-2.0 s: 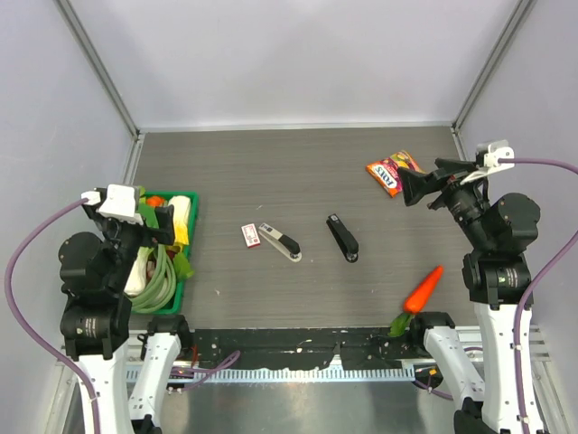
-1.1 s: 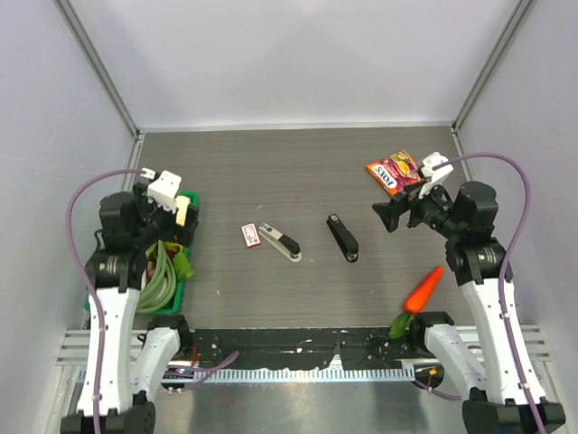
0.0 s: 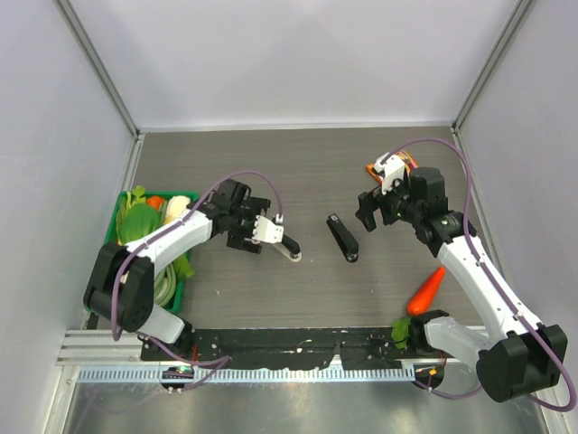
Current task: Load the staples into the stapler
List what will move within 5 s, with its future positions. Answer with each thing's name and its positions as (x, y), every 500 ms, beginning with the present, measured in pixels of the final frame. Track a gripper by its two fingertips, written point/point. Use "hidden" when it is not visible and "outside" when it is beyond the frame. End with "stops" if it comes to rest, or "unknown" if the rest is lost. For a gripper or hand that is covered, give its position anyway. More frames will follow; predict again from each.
red and white staple box: (250, 235) (250, 235) (250, 235) (251, 241) (251, 249) (249, 252) stops
robot's left gripper: (254, 209)/(248, 240) (254, 214)/(243, 239) (253, 224)/(241, 244) (254, 228)/(241, 247) (244, 245)/(231, 262) (246, 245)/(234, 265) (251, 242)/(244, 270) (241, 202)/(249, 236) (239, 211)/(251, 240) (241, 218)/(251, 246) (241, 222)/(250, 251)

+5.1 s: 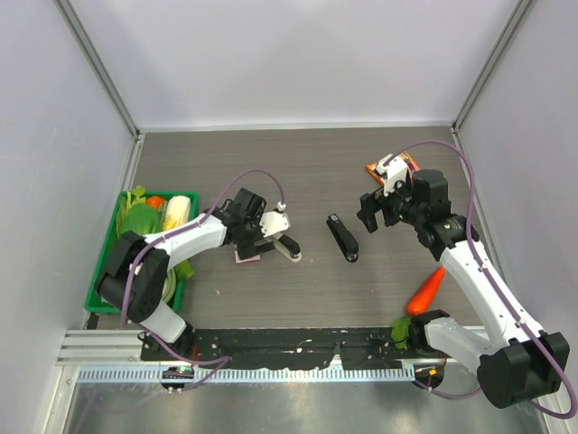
red and white staple box: (247, 256) (247, 256) (247, 256) (247, 255) (247, 253) (249, 248) (257, 246) (269, 250) (286, 233) (291, 235) (285, 240)
robot's left gripper: (241, 222)/(250, 251) (242, 229)/(249, 258) (241, 236)/(247, 265) (241, 237)/(247, 264) (242, 243)/(246, 259) (244, 245)/(247, 256) (246, 241)/(249, 252) (264, 244)/(266, 257) (280, 230)/(283, 242) (285, 234)/(288, 246) (279, 240)/(282, 252)
robot's right gripper: (359, 214)/(384, 197) (359, 214)/(384, 197) (358, 214)/(384, 197) (358, 214)/(384, 197) (358, 214)/(384, 197) (358, 214)/(383, 197) (357, 215)/(382, 197) (346, 225)/(366, 202) (318, 246)/(327, 216) (307, 253)/(313, 225) (308, 247)/(314, 220)

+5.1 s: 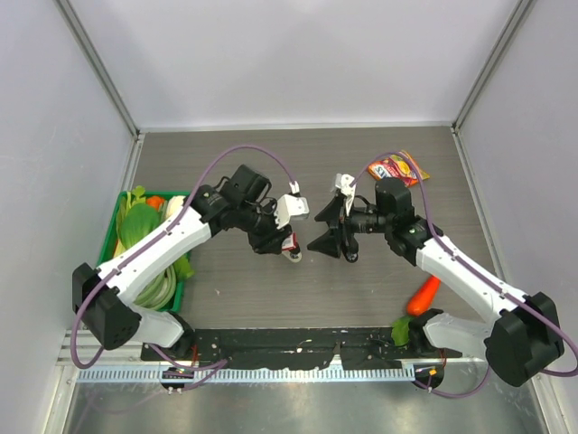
red and white staple box: (284, 241) (293, 255) (306, 273) (308, 278) (308, 278) (308, 278) (308, 278) (308, 278) (306, 277) (306, 276) (305, 271)
robot's left gripper: (279, 239)/(282, 252) (280, 255)/(282, 268) (304, 270)/(306, 281) (307, 270)/(312, 295) (293, 235)/(299, 268) (231, 225)/(249, 252) (221, 233)/(241, 256) stops
robot's right gripper: (308, 246)/(314, 220) (334, 214)/(352, 192) (372, 185)/(401, 169) (367, 190)/(394, 174) (351, 207)/(371, 187) (320, 258)/(327, 233) (321, 283)/(319, 255) (315, 287)/(312, 261) (310, 284)/(308, 258) (309, 284)/(307, 257) (307, 278)/(306, 261)

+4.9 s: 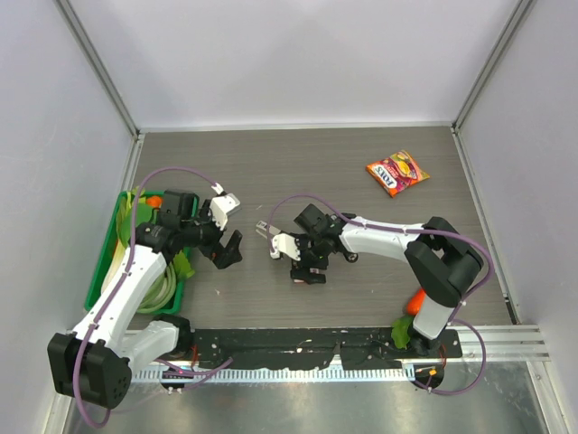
red and white staple box: (305, 276) (304, 268) (304, 268) (304, 268) (304, 268) (304, 268) (304, 268) (304, 268) (304, 267) (301, 261) (306, 253)
robot's left gripper: (223, 235)/(242, 257) (223, 235)/(242, 257) (238, 221)/(254, 239) (276, 214)/(289, 234) (281, 223)/(294, 241) (261, 208)/(277, 226) (231, 216)/(251, 234) (228, 216)/(248, 233) (228, 216)/(248, 232) (228, 216)/(248, 232) (231, 220)/(250, 233)
robot's right gripper: (309, 283)/(307, 258) (310, 277)/(308, 260) (314, 259)/(314, 239) (321, 260)/(321, 241) (320, 263)/(321, 245) (319, 276)/(318, 251) (308, 263)/(308, 237) (308, 271)/(307, 247) (308, 276)/(307, 251) (306, 267)/(306, 253) (311, 264)/(311, 251)

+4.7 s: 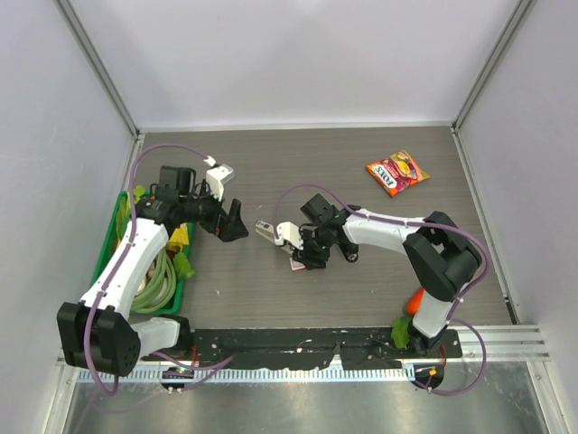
red and white staple box: (303, 262) (308, 249) (312, 235) (313, 229) (312, 228) (312, 229) stops
robot's left gripper: (228, 217)/(248, 232) (236, 216)/(255, 228) (282, 211)/(295, 222) (289, 218)/(301, 227) (290, 219)/(302, 228) (292, 224)/(303, 231) (295, 226)/(304, 231) (298, 227)/(303, 230) (299, 228)/(304, 230) (301, 232)/(307, 235) (300, 232)/(307, 236)
robot's right gripper: (308, 268)/(308, 255) (313, 256)/(314, 242) (320, 244)/(324, 229) (316, 235)/(321, 222) (316, 236)/(321, 223) (316, 240)/(321, 226) (313, 241)/(319, 229) (312, 240)/(318, 229) (313, 241)/(319, 229) (315, 245)/(321, 233) (315, 246)/(321, 234)

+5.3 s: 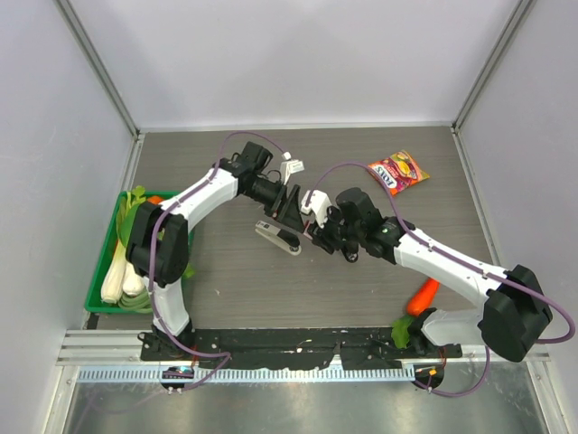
robot's left gripper: (297, 226)/(306, 231) (295, 220)/(302, 224) (296, 220)/(303, 224) (290, 215)/(298, 221) (287, 213)/(296, 219) (291, 220)/(301, 227) (290, 222)/(300, 228) (300, 226)/(308, 234) (301, 230)/(308, 237) (304, 231)/(312, 239) (308, 235)/(310, 237)
robot's right gripper: (313, 241)/(319, 230) (307, 234)/(314, 222) (306, 231)/(312, 220) (304, 229)/(310, 217) (305, 238)/(310, 226) (304, 240)/(309, 229) (305, 243)/(309, 231) (310, 245)/(315, 233) (313, 247)/(318, 235) stops

